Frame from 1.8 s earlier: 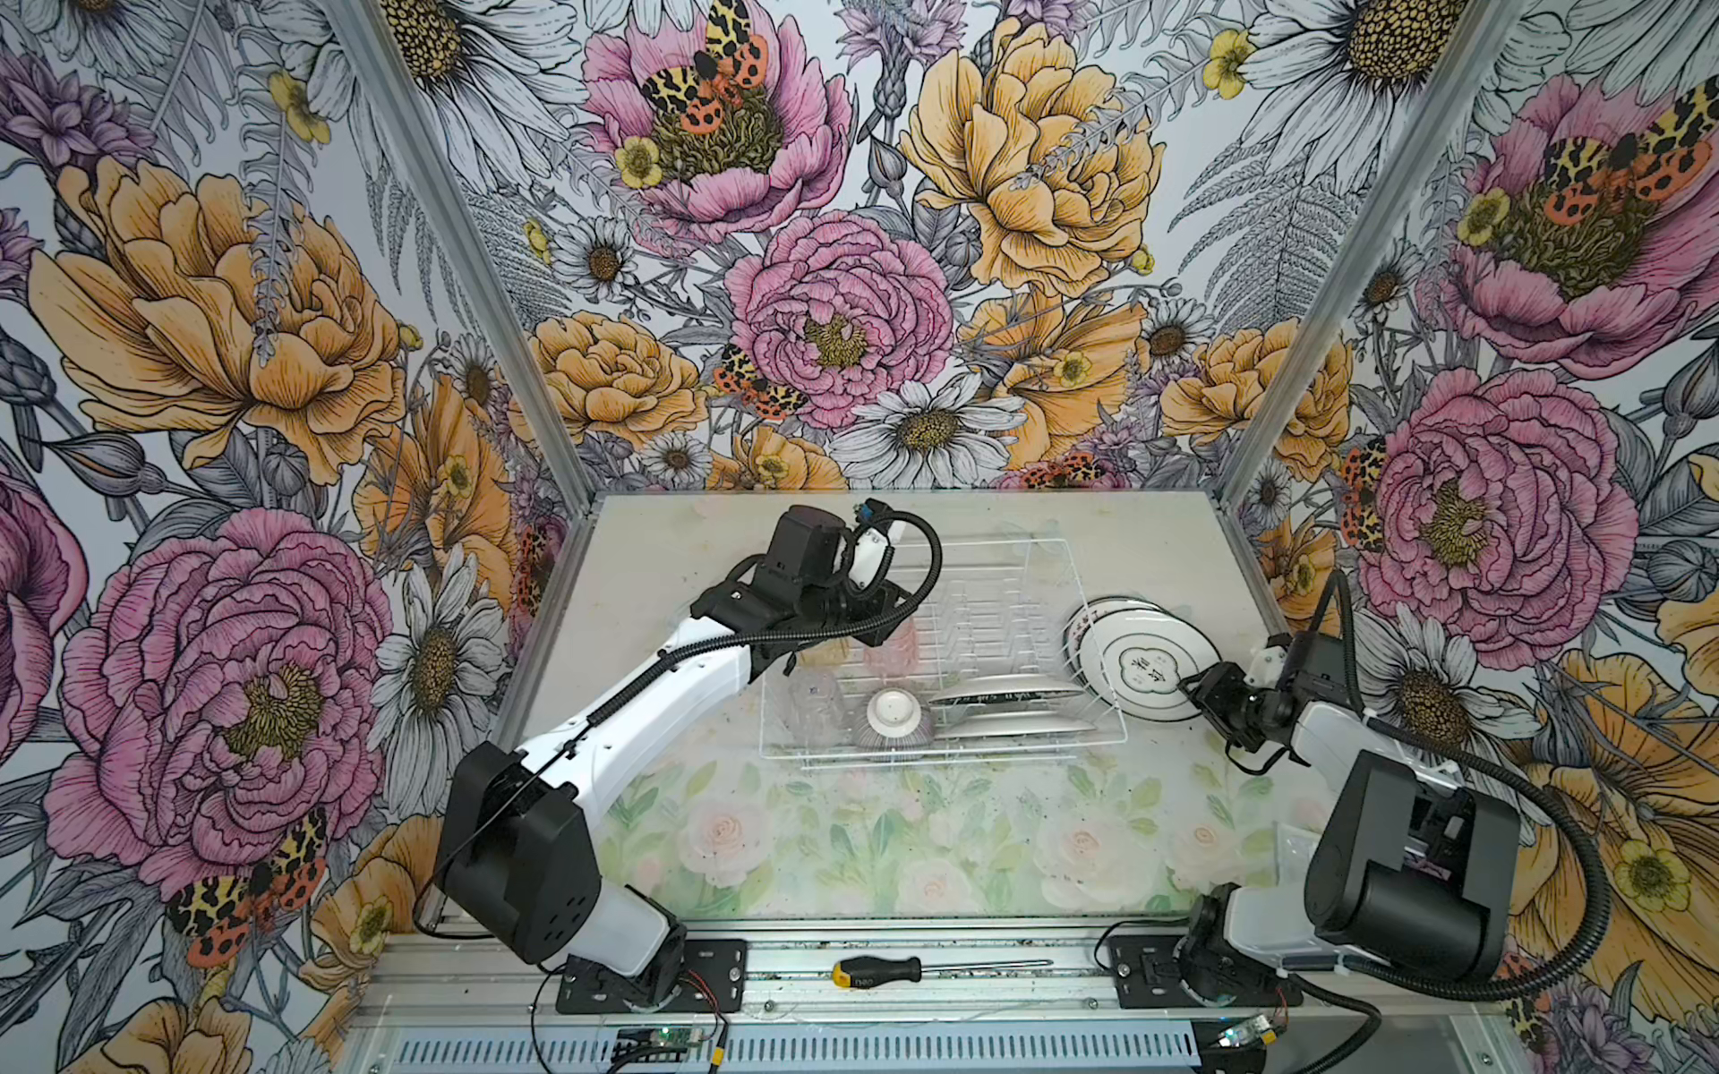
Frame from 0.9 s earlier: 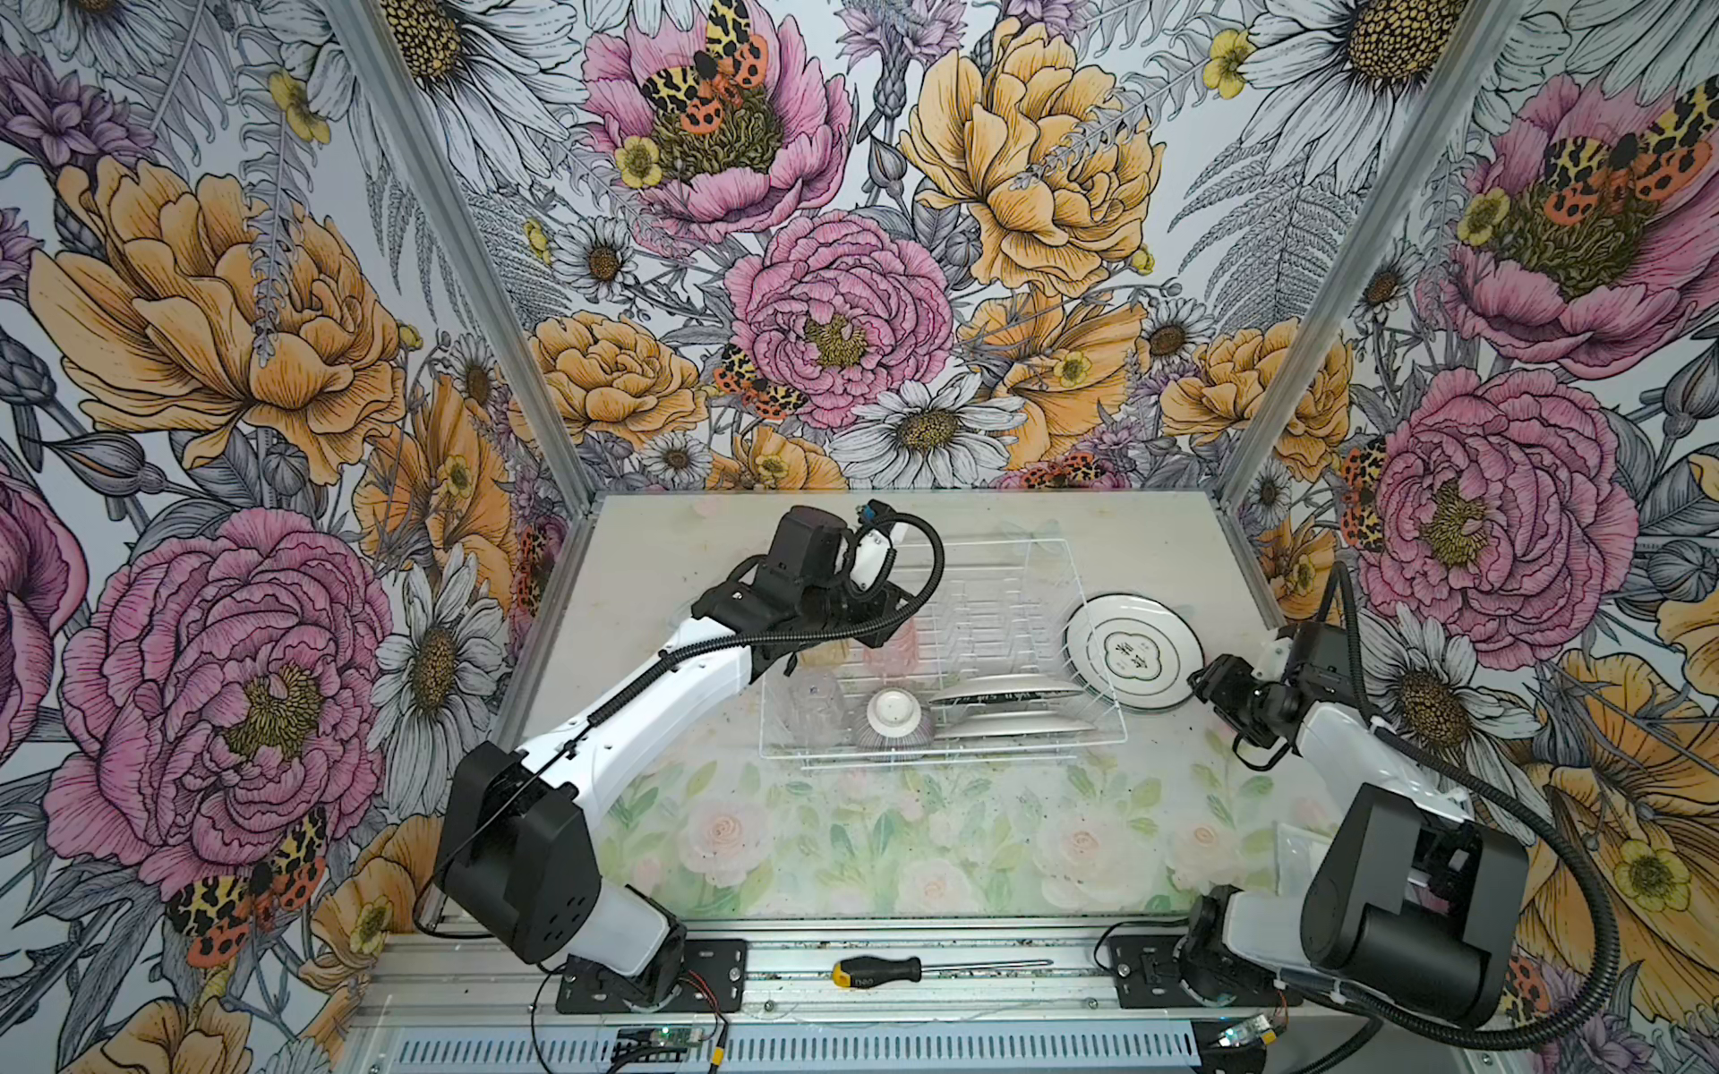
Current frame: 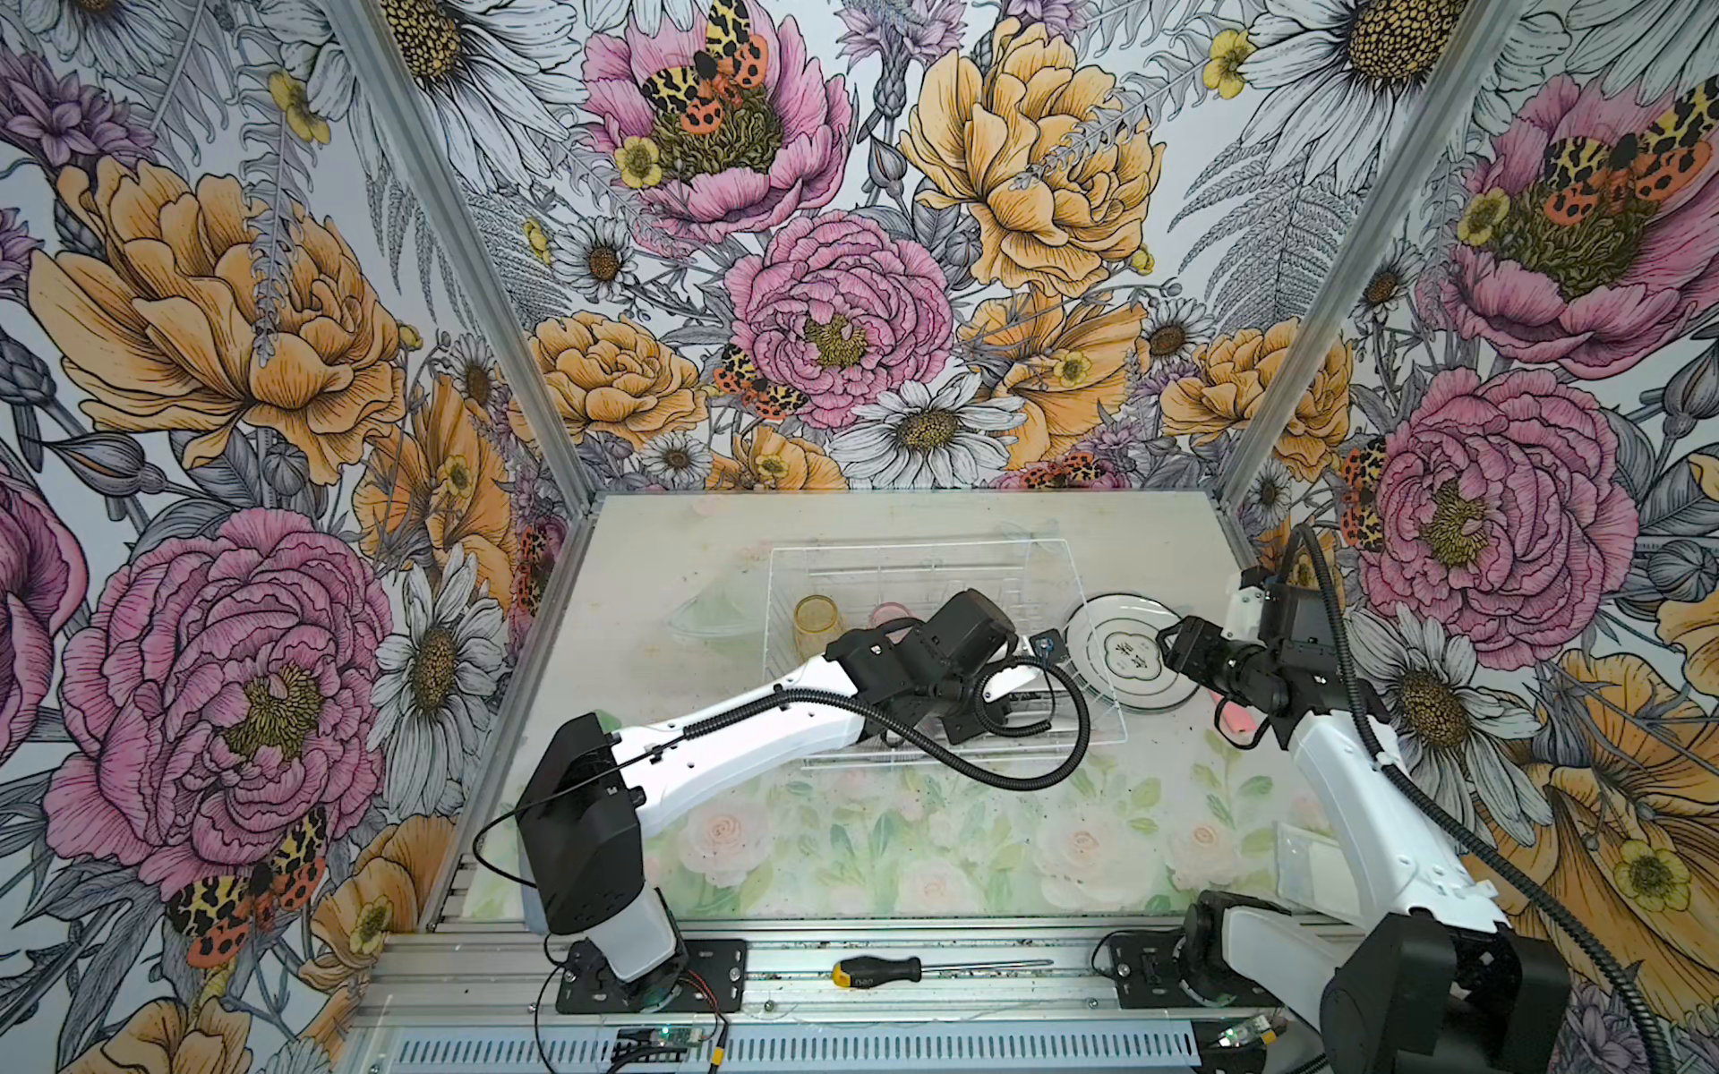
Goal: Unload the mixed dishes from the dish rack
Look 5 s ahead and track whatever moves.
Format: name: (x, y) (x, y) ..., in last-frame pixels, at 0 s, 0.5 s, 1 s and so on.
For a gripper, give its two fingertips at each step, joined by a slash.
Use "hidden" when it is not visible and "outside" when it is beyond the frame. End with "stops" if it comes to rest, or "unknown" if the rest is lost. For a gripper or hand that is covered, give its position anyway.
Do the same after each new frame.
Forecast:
green-rimmed plate: (1007, 698) (1007, 698) (1007, 698) (1007, 698) (1007, 698) (1012, 671) (1012, 612) (1015, 567) (1029, 565) (1041, 567) (1092, 559)
robot's left gripper: (992, 677)/(1003, 704) (993, 673)/(1000, 693) (987, 661)/(990, 670) (984, 650)/(985, 654) (985, 649)/(986, 653) (980, 622)/(981, 626) (930, 575)/(933, 578) (934, 553)/(937, 555) (964, 560)/(967, 562) (968, 559)/(970, 560) (944, 568)/(959, 577)
robot's right gripper: (1160, 636)/(1194, 654) (1160, 636)/(1195, 654) (1161, 636)/(1195, 654) (1161, 636)/(1195, 654) (1161, 636)/(1195, 654) (1158, 636)/(1192, 652) (1151, 627)/(1183, 642) (1109, 596)/(1132, 600) (1087, 591)/(1104, 592) (1089, 582)/(1091, 582) (1122, 578)/(1124, 579)

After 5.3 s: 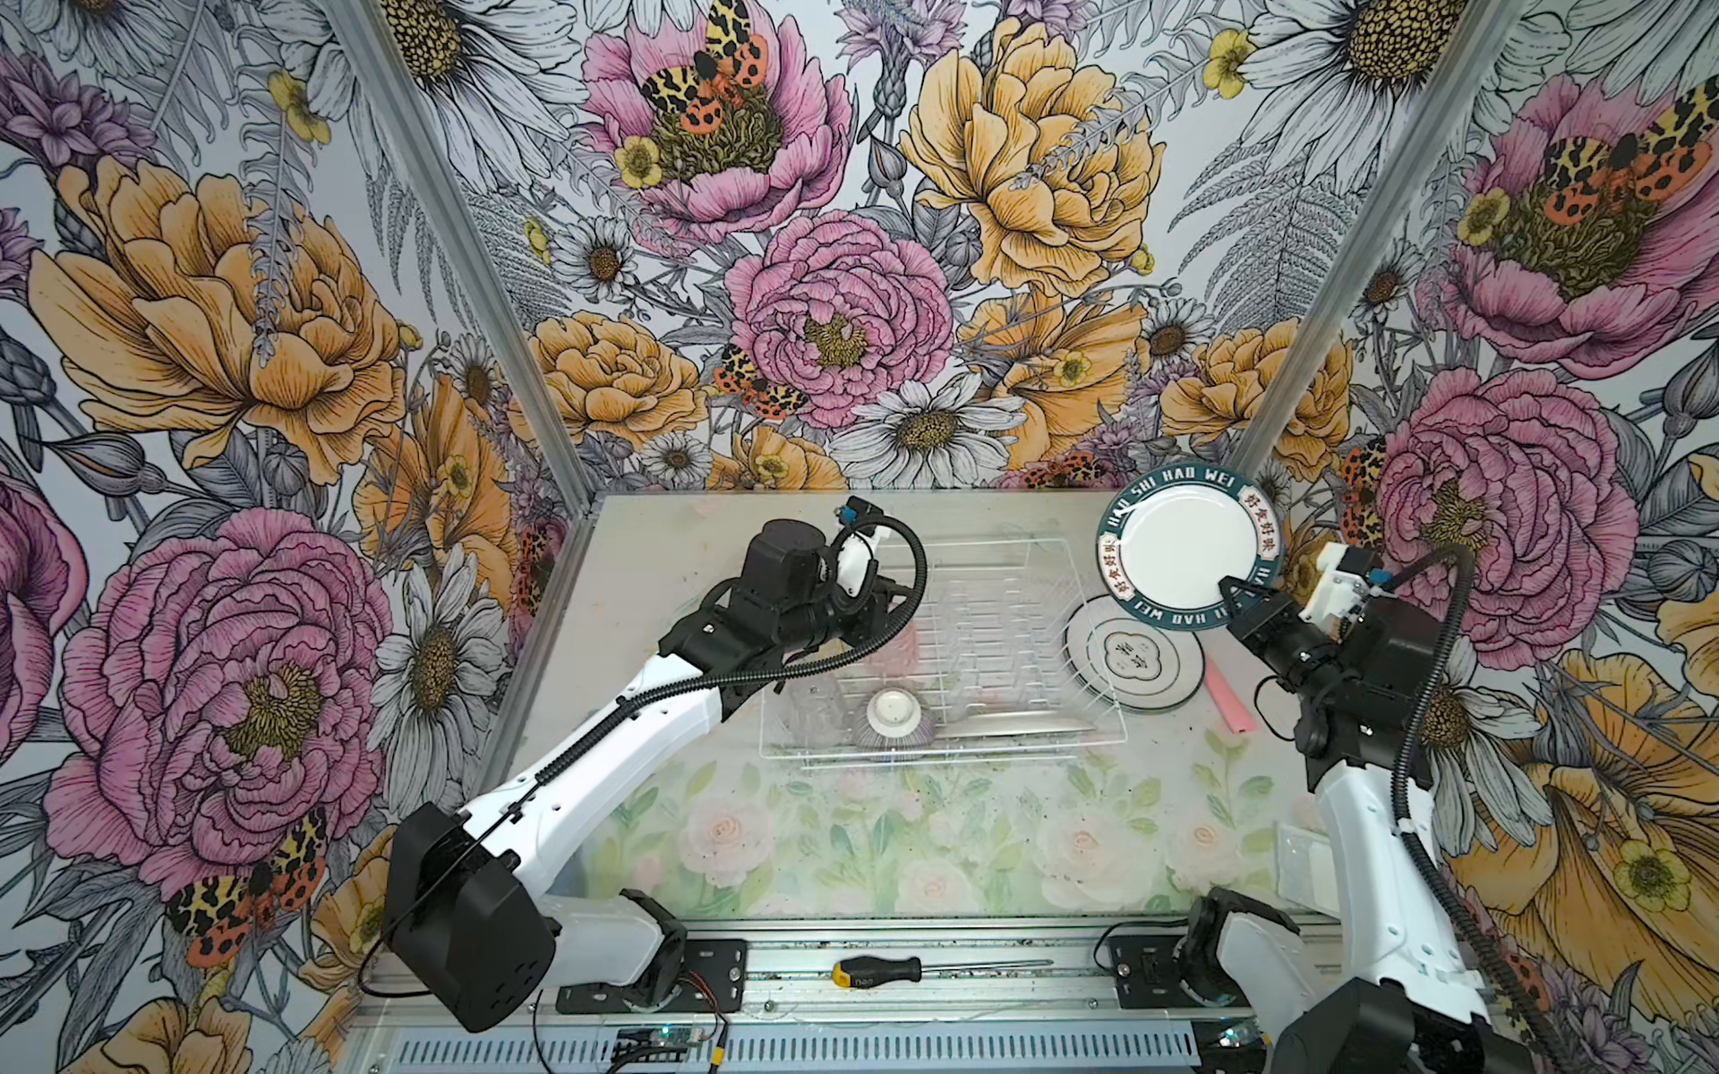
green-rimmed plate: (1187, 545) (1183, 610) (1177, 644) (1171, 651) (1164, 654) (1155, 654) (1146, 652) stops
robot's left gripper: (894, 586)/(914, 596) (876, 596)/(896, 607) (882, 603)/(902, 614) (884, 603)/(905, 613) (886, 599)/(906, 610) (886, 600)/(906, 610) (886, 600)/(907, 611) (911, 618)/(931, 633) (966, 696)/(979, 724) (1004, 716)/(1014, 747) (1007, 704)/(1015, 732)
robot's right gripper: (1222, 581)/(1224, 583) (1224, 652)/(1226, 655) (1210, 671)/(1213, 674) (1203, 678)/(1206, 681) (1197, 675)/(1205, 684) (1192, 675)/(1206, 692) (1188, 671)/(1209, 695) (1187, 667)/(1210, 692) (1187, 637)/(1216, 659) stops

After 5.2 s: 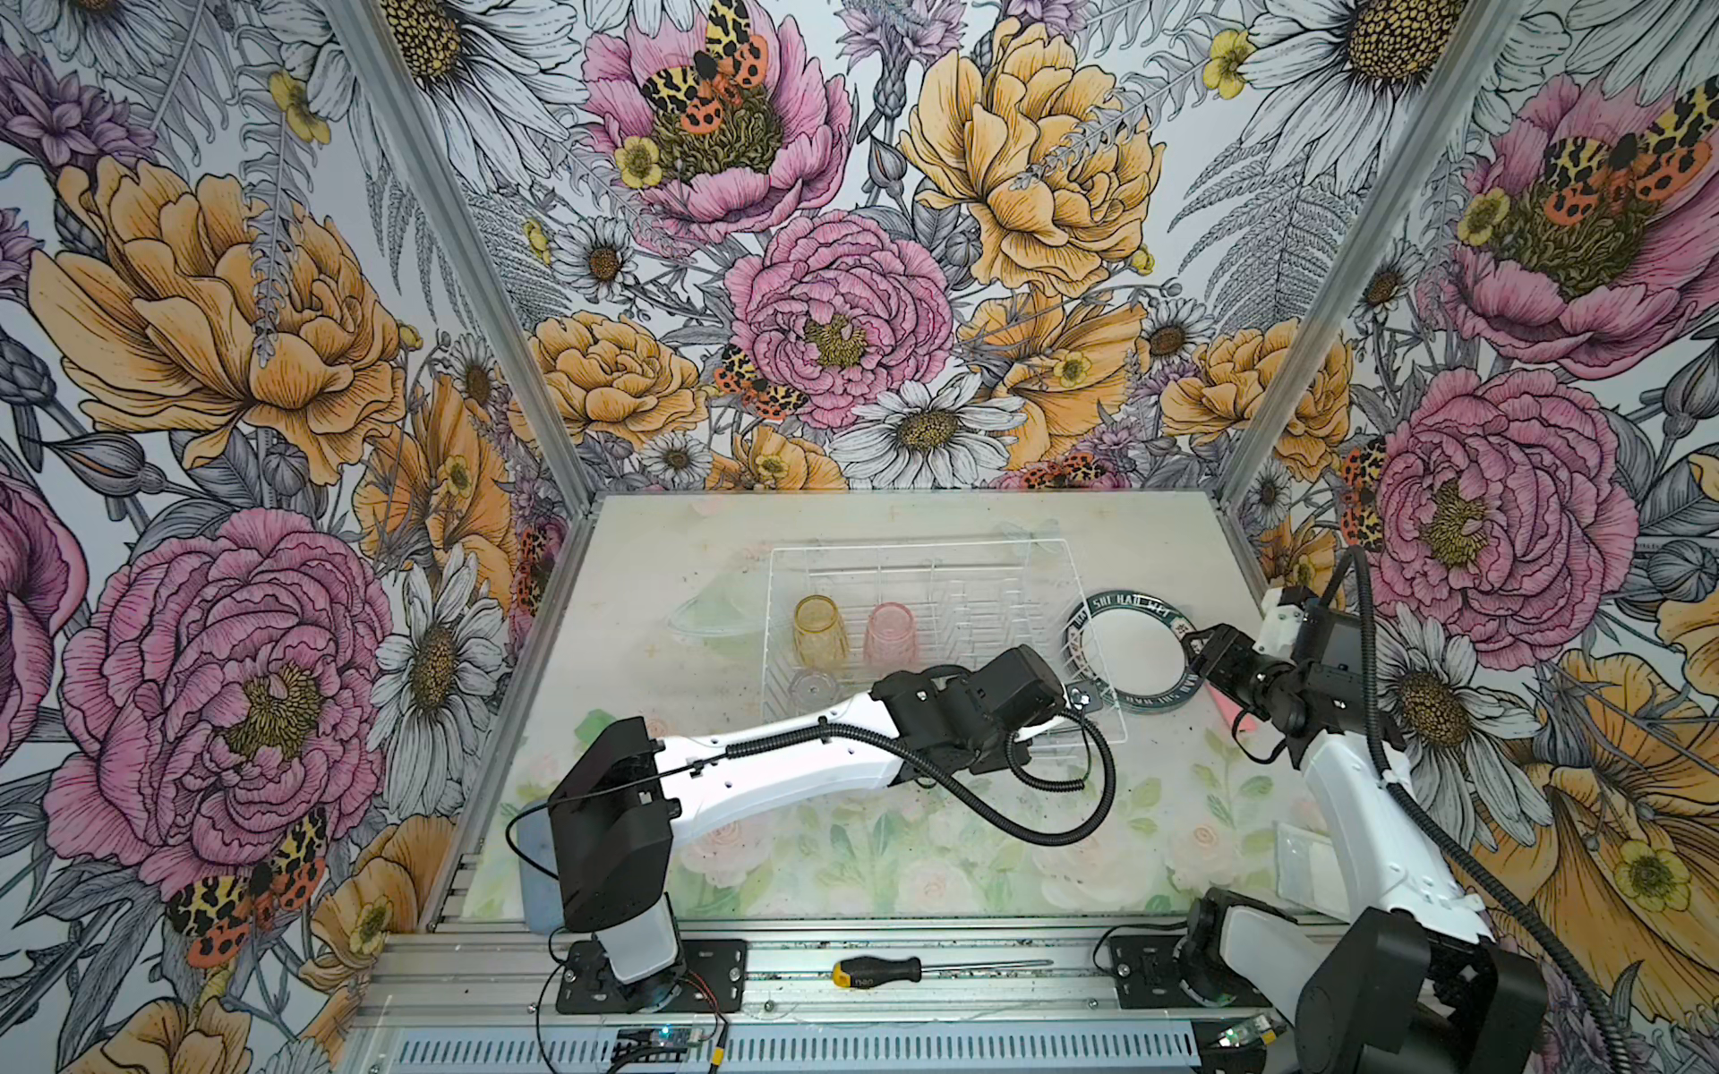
robot's left gripper: (1006, 695)/(1014, 720) (999, 683)/(1004, 697) (998, 685)/(999, 689) (998, 685)/(999, 689) (983, 682)/(984, 686) (967, 680)/(968, 684) (968, 677)/(970, 681) (975, 680)/(976, 683) (1000, 680)/(1001, 684) stops

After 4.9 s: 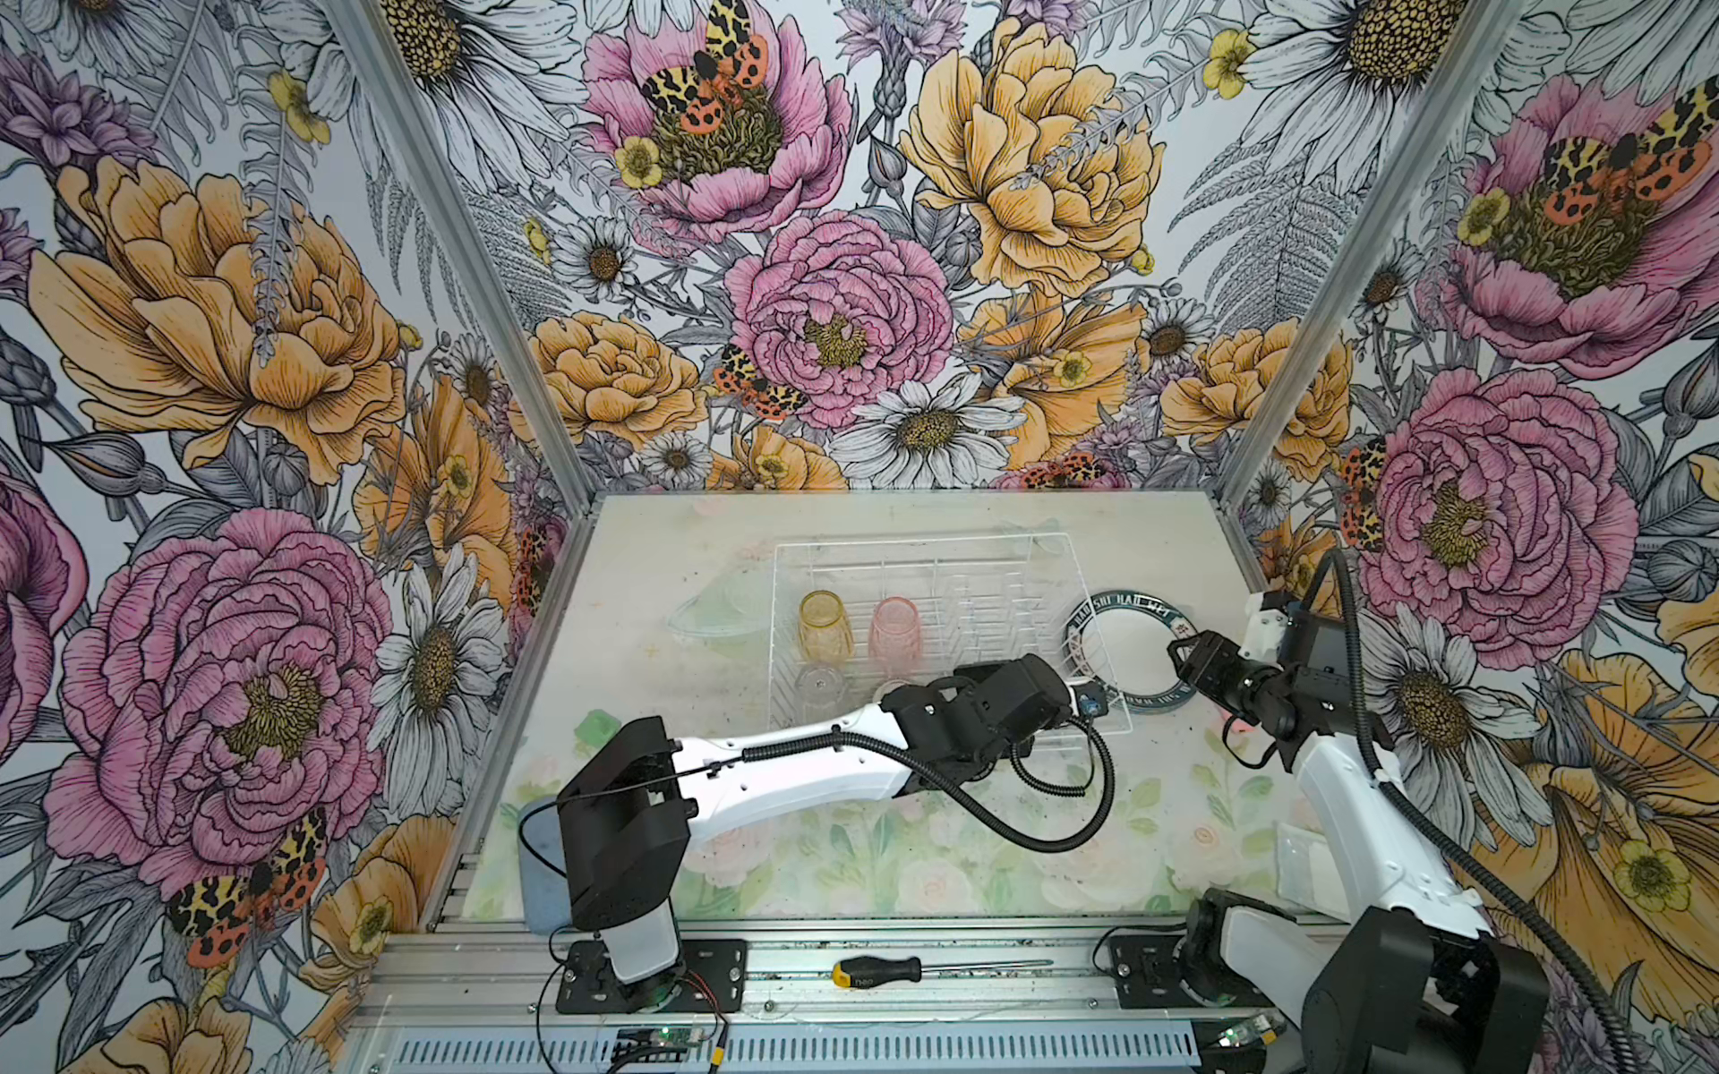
white plate with red characters: (1021, 720) (1028, 699) (1034, 670) (1028, 612) (1018, 573) (1042, 593) (1045, 591) (1069, 567) (1206, 572) (1190, 631) (1174, 639)
robot's left gripper: (1010, 680)/(1011, 683) (1025, 656)/(1025, 660) (1011, 624)/(1012, 627) (975, 577)/(978, 580) (942, 556)/(945, 558) (973, 574)/(975, 575) (978, 573)/(980, 575) (953, 581)/(968, 590) (861, 589)/(881, 597) (851, 599)/(872, 606) (855, 604)/(875, 611)
robot's right gripper: (1170, 646)/(1200, 667) (1164, 651)/(1194, 671) (1162, 651)/(1192, 671) (1149, 635)/(1176, 650) (1113, 620)/(1127, 621) (1093, 602)/(1099, 600) (1085, 599)/(1086, 598) (1110, 579)/(1112, 579) (1235, 595)/(1239, 598) (1221, 650)/(1224, 653) (1201, 656)/(1204, 659)

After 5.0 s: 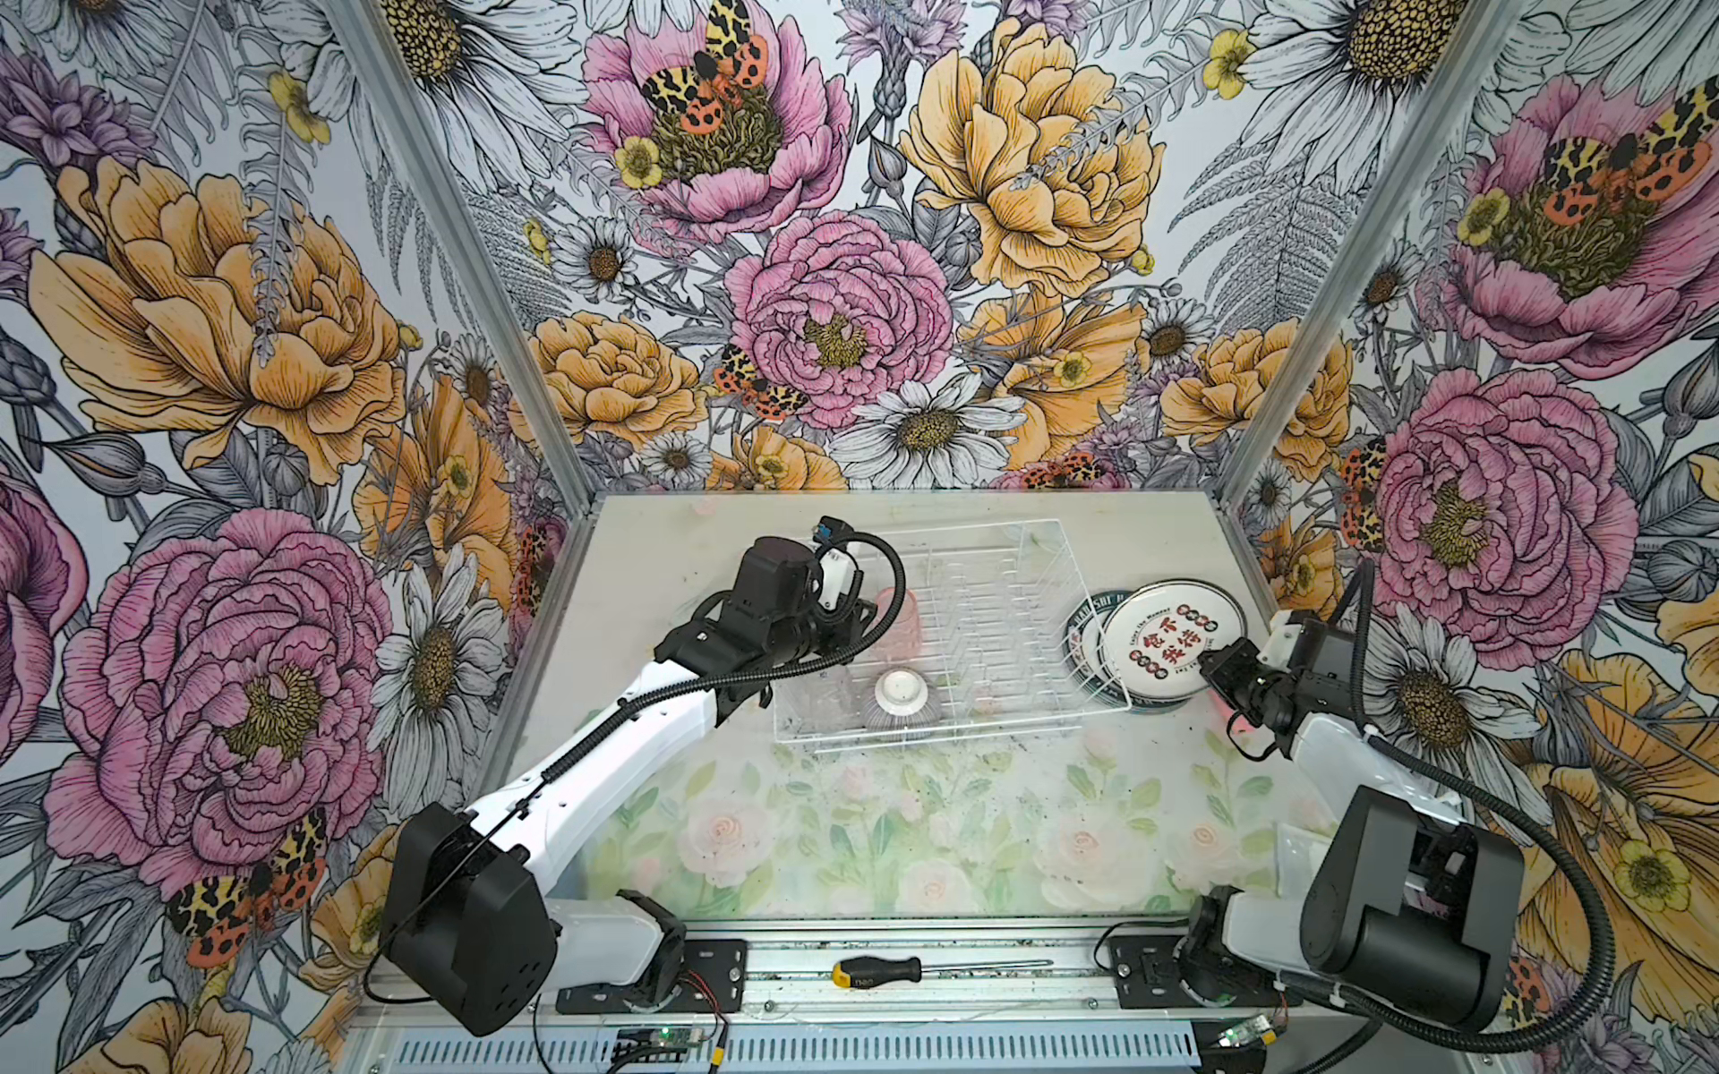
white plate with red characters: (1174, 639) (1163, 644) (1158, 650) (1152, 652) (1139, 647) stops
robot's left gripper: (855, 604)/(875, 611) (855, 604)/(875, 611) (854, 604)/(875, 611) (854, 604)/(875, 611) (854, 604)/(875, 612) (816, 602)/(833, 607) (775, 654)/(789, 656) (759, 659)/(775, 660) (773, 659)/(780, 659) (775, 650)/(779, 650) (757, 642)/(781, 642)
robot's right gripper: (1201, 656)/(1204, 659) (1188, 659)/(1192, 664) (1175, 660)/(1196, 684) (1173, 669)/(1201, 695) (1164, 665)/(1200, 694) (1189, 642)/(1226, 669) (1119, 605)/(1149, 618) (1089, 625)/(1117, 636) (1083, 632)/(1105, 640) stops

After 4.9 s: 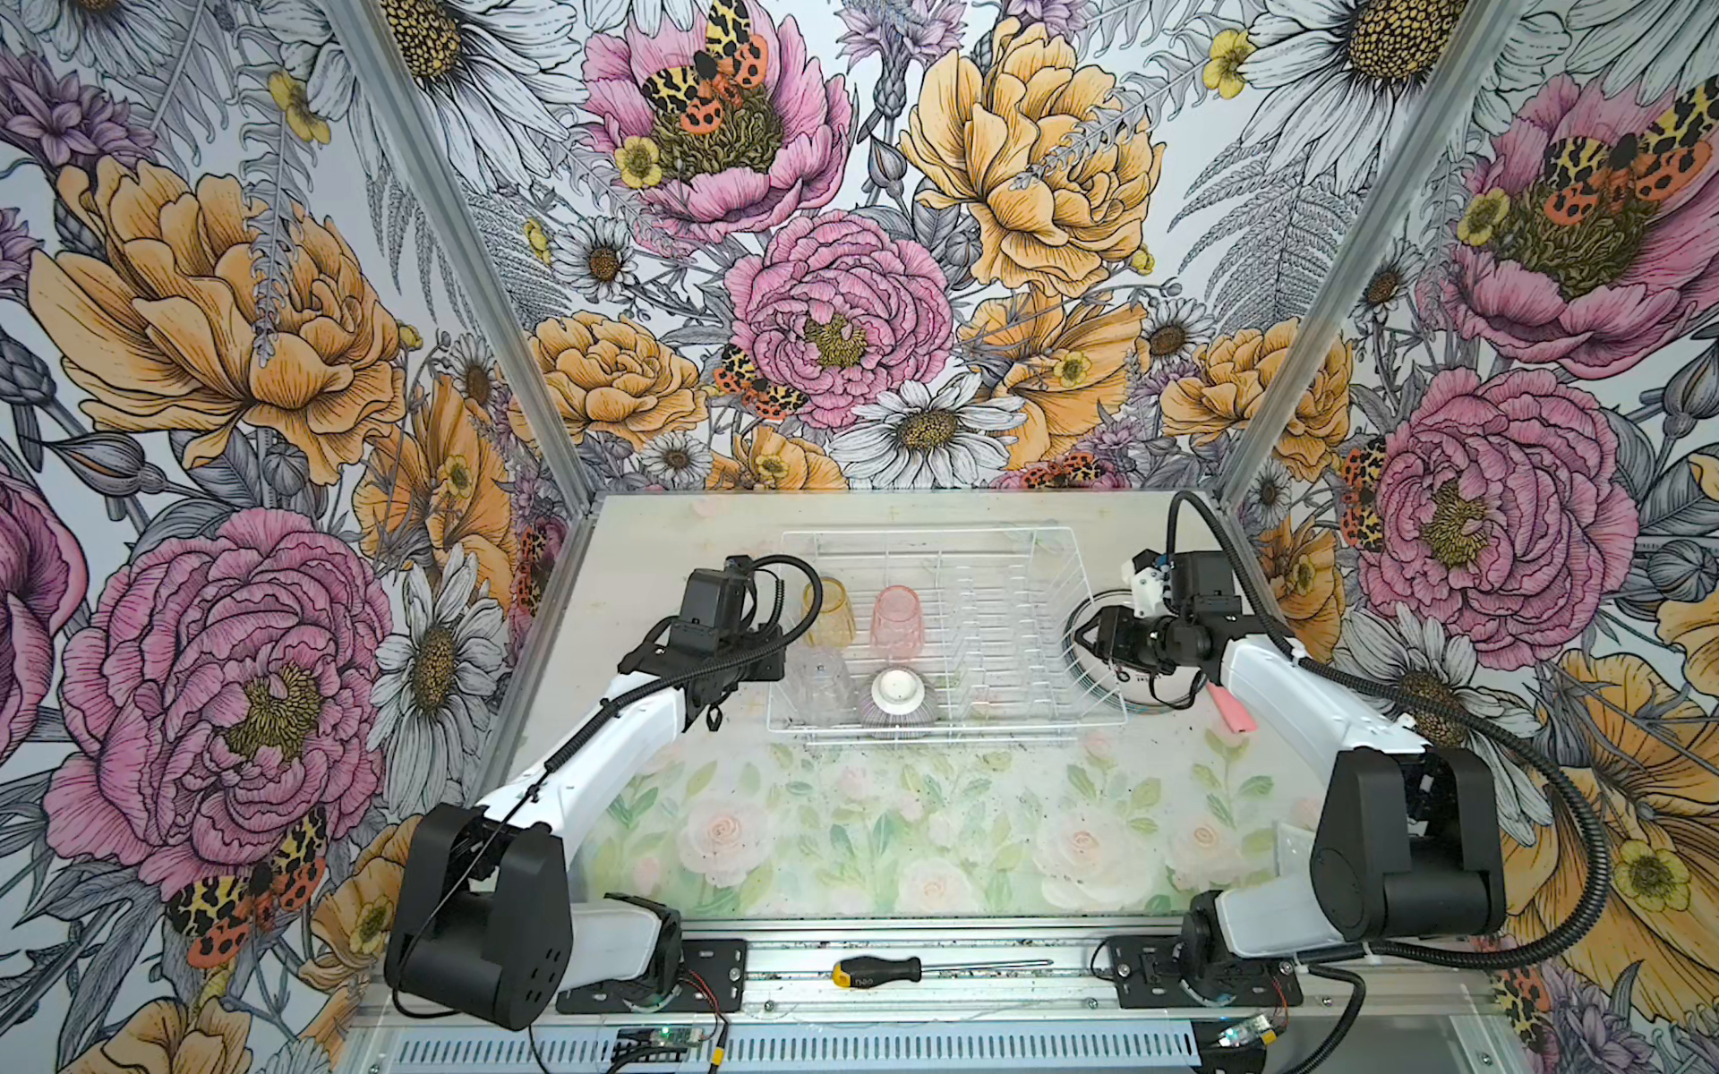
robot's left gripper: (761, 645)/(784, 644) (761, 612)/(794, 615) (804, 592)/(830, 599) (827, 576)/(874, 590) (871, 565)/(919, 585) (873, 574)/(932, 603) (875, 603)/(927, 630) (876, 605)/(925, 630) (881, 607)/(920, 627) (870, 602)/(910, 620) (873, 590)/(913, 604)

